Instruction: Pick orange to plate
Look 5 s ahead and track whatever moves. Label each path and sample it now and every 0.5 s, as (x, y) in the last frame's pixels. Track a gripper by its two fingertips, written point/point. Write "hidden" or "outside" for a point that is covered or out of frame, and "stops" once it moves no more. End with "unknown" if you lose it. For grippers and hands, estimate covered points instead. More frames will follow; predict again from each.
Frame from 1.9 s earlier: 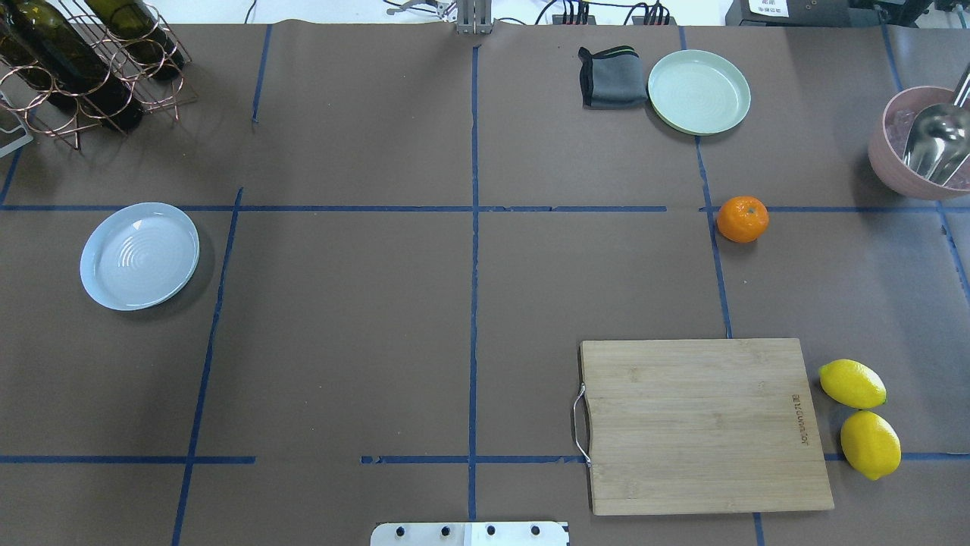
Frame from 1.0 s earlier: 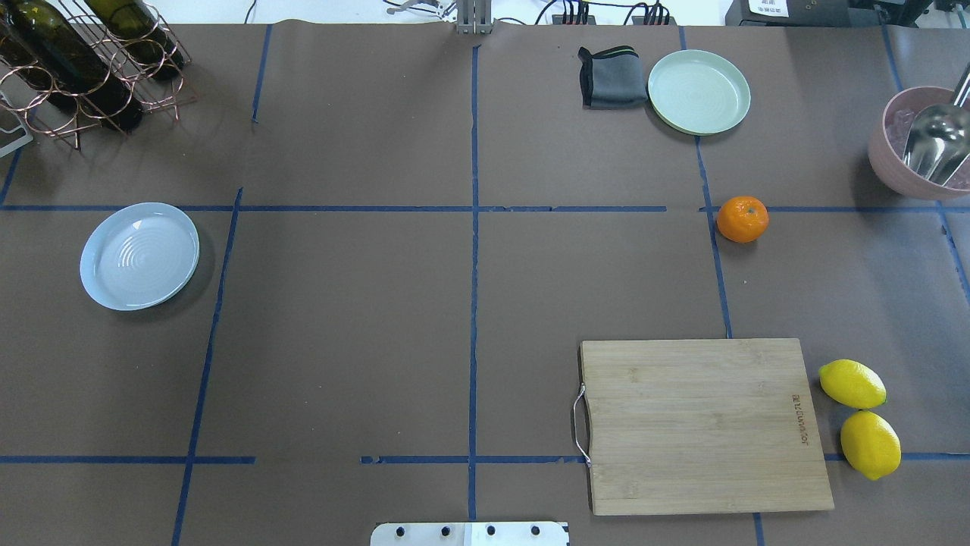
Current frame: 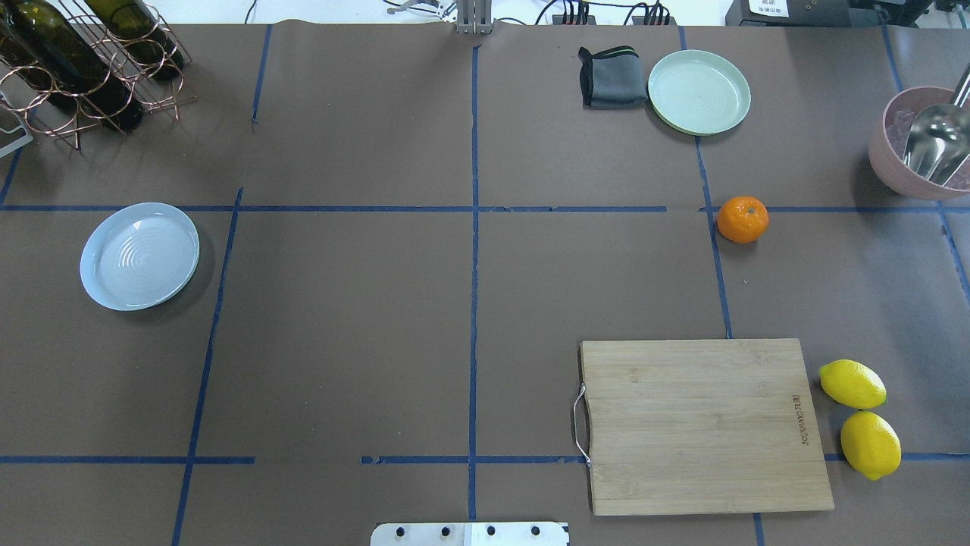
robot's left gripper: outside outside outside/(47, 232) (39, 253)/(83, 249) (51, 247)/(88, 244) (68, 245)/(102, 243) (76, 247)/(107, 245) (80, 250)/(111, 249) (84, 253)/(112, 252) stops
robot's right gripper: outside (953, 135)/outside (948, 141)/outside stops

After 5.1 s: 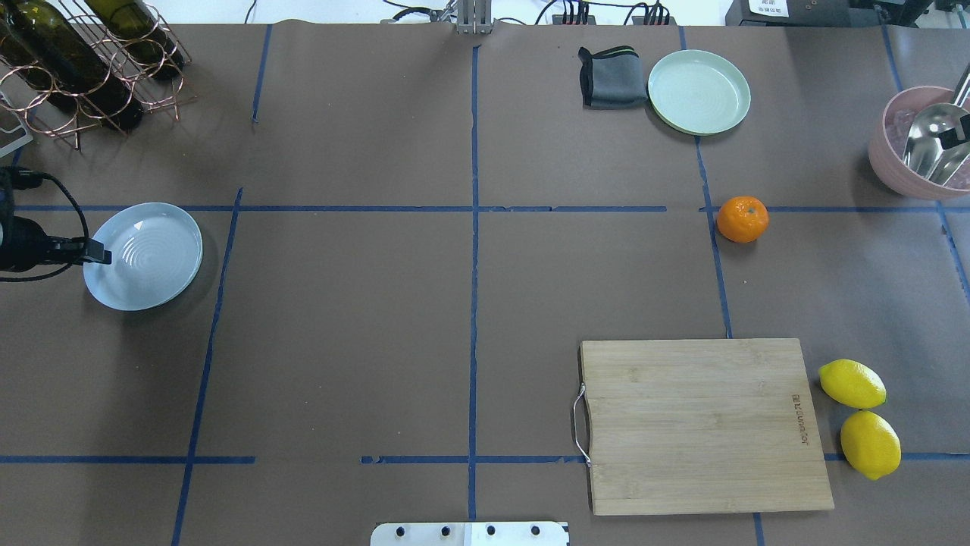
light blue plate: (142, 256) (145, 247) (148, 237) (203, 168) (361, 159) (426, 197) (460, 220) (467, 222) stops
robot's left gripper: (87, 257)/(107, 257) (97, 261)/(98, 261) (93, 240)/(94, 240) (152, 163)/(153, 163) (305, 172)/(306, 171) (396, 220)/(397, 220) (407, 242)/(408, 241) (407, 233)/(418, 228) (360, 210)/(408, 190) (311, 165)/(366, 150) (292, 156)/(347, 143)
robot's right gripper: (945, 141)/outside (946, 142)/outside (945, 141)/outside (937, 141)/outside (870, 148)/(927, 152) (837, 153)/(893, 160) (834, 155)/(890, 161) (833, 154)/(889, 160) (819, 165)/(876, 169) (764, 193)/(820, 189) (736, 203)/(790, 197)

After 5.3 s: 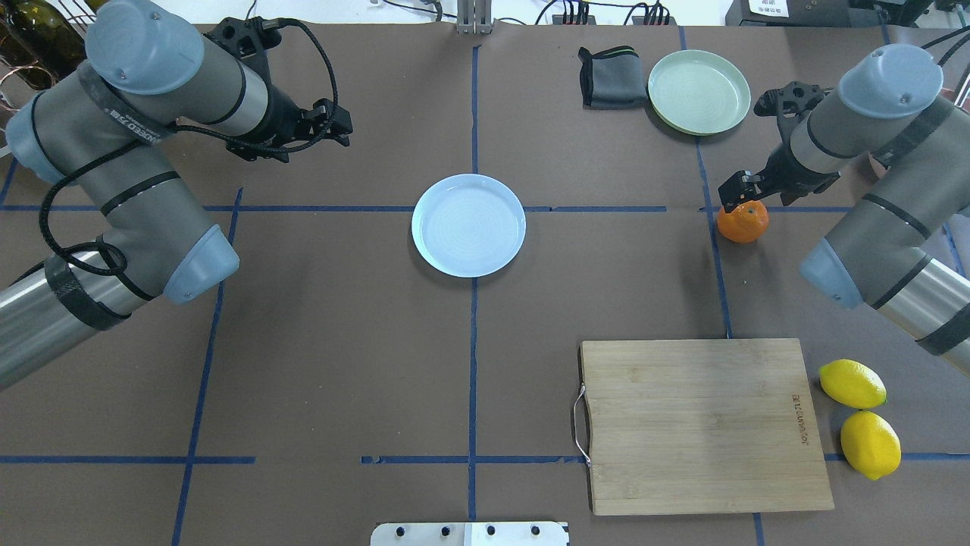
orange: (743, 218) (743, 218) (743, 218) (737, 208) (730, 197) (721, 187) (627, 196) (536, 210) (493, 219) (470, 221) (463, 221)
robot's left gripper: (290, 155)/(346, 141) (288, 153)/(343, 140) (286, 154)/(342, 140) (286, 154)/(341, 140) (282, 152)/(338, 138) (238, 138)/(297, 134) (177, 138)/(238, 149) (136, 119)/(199, 124) (112, 96)/(176, 100) (78, 86)/(143, 88) (5, 79)/(74, 94)
robot's right gripper: (729, 207)/(782, 200) (722, 219)/(775, 212) (715, 223)/(767, 215) (712, 220)/(764, 212) (719, 208)/(760, 202) (696, 184)/(738, 179) (582, 193)/(625, 194) (493, 208)/(536, 209) (457, 217)/(499, 217) (456, 196)/(511, 196) (558, 161)/(618, 152)

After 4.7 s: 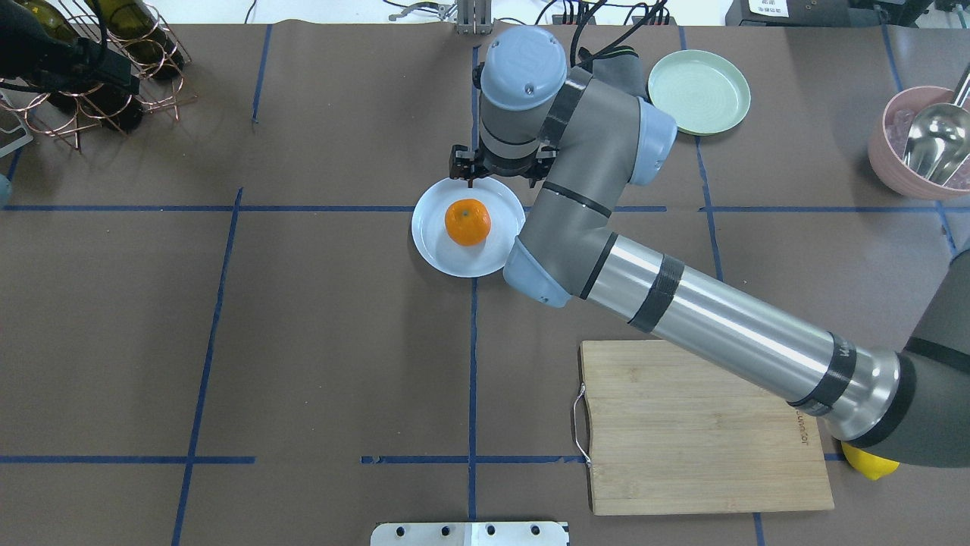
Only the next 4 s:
robot's left gripper: (66, 82)/(132, 87) outside/(17, 97) outside outside outside outside outside outside outside
robot's right gripper: (475, 183)/(531, 183) (625, 150)/(686, 137) (792, 127)/(854, 106) (955, 127)/outside outside outside stops

